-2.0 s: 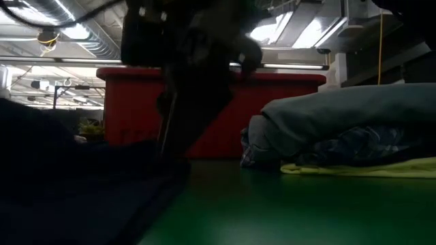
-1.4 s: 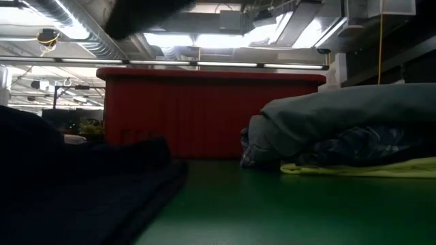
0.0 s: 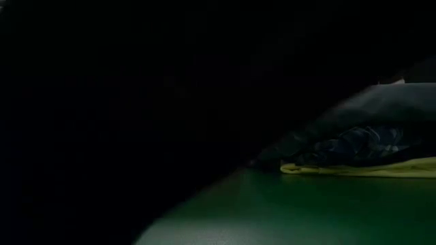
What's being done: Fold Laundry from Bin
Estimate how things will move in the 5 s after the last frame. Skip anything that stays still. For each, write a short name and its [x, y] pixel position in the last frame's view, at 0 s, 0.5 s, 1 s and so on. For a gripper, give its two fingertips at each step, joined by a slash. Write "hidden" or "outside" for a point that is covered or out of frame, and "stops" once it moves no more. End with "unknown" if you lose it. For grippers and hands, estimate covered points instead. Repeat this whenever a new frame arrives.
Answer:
dark navy garment: [72, 178] [78, 179] [84, 180] [112, 148] [146, 107] [150, 95] [108, 126] [91, 143] [89, 148] [89, 159] [89, 159]
right gripper: [102, 214]/[129, 228] [111, 185]/[131, 196] [120, 156]/[132, 163] outside outside [198, 3]/[203, 7] [181, 55]/[187, 58] [163, 101]/[168, 104] [160, 114]/[165, 117] [157, 118]/[162, 121] [138, 110]/[145, 114]

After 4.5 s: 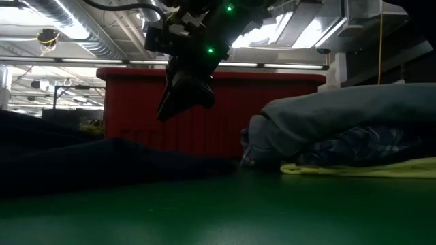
dark navy garment: [89, 159] [89, 159] [89, 159] [89, 159] [106, 162] [110, 163] [113, 164] stops
right gripper: [157, 118]/[162, 121] [138, 110]/[145, 114] [149, 122]/[163, 129] [155, 167]/[170, 171] [195, 165]/[208, 170] [201, 170]/[220, 175] [204, 171]/[224, 176] [199, 159]/[218, 164] [191, 138]/[209, 144] [183, 116]/[199, 123] [184, 135]/[199, 146]

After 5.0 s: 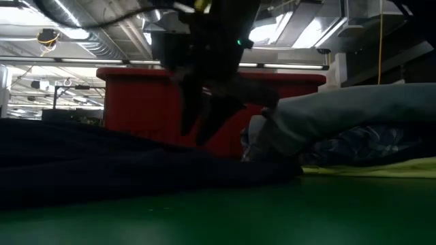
dark navy garment: [116, 166] [116, 166] [116, 166] [116, 166] [116, 166] [116, 166] [114, 164] [109, 162] [105, 165] stops
right gripper: [184, 135]/[199, 146] [187, 142]/[200, 152] [186, 144]/[194, 150] [186, 146]/[192, 149] [185, 145]/[196, 152] [189, 153]/[197, 157] [187, 143]/[192, 145] [186, 137]/[191, 141] [185, 134]/[190, 141] [178, 125]/[185, 131] [171, 116]/[193, 122]

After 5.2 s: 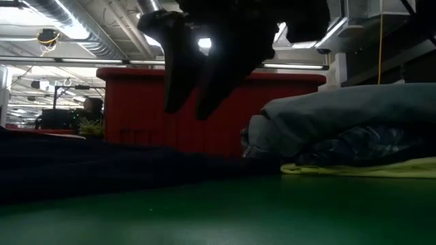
dark navy garment: [104, 166] [104, 166] [104, 166] [104, 165] [142, 136] [196, 102] [215, 117] [196, 124] [187, 127] [207, 128] [179, 142]
right gripper: [170, 113]/[201, 120] [176, 137]/[209, 145] [183, 162]/[216, 169] [196, 171]/[213, 176] outside outside outside outside [233, 29]/[243, 32] outside outside

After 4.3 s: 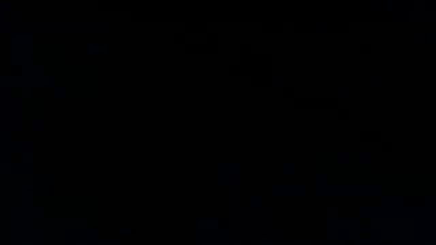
dark navy garment: [218, 122] [190, 136] [163, 150] [142, 154] [135, 122] [155, 76] [236, 57] [317, 51] [234, 71] [178, 79] [159, 94]

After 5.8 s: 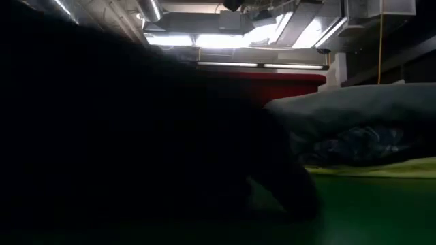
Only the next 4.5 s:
dark navy garment: [129, 129] [144, 161] [150, 174] [150, 174] [153, 154] [159, 121] [165, 87] [144, 55] [147, 58] [147, 69]
right gripper: [226, 7]/[234, 11] [204, 8]/[215, 15] [199, 91]/[240, 102] [201, 148]/[259, 162] outside outside outside outside outside outside

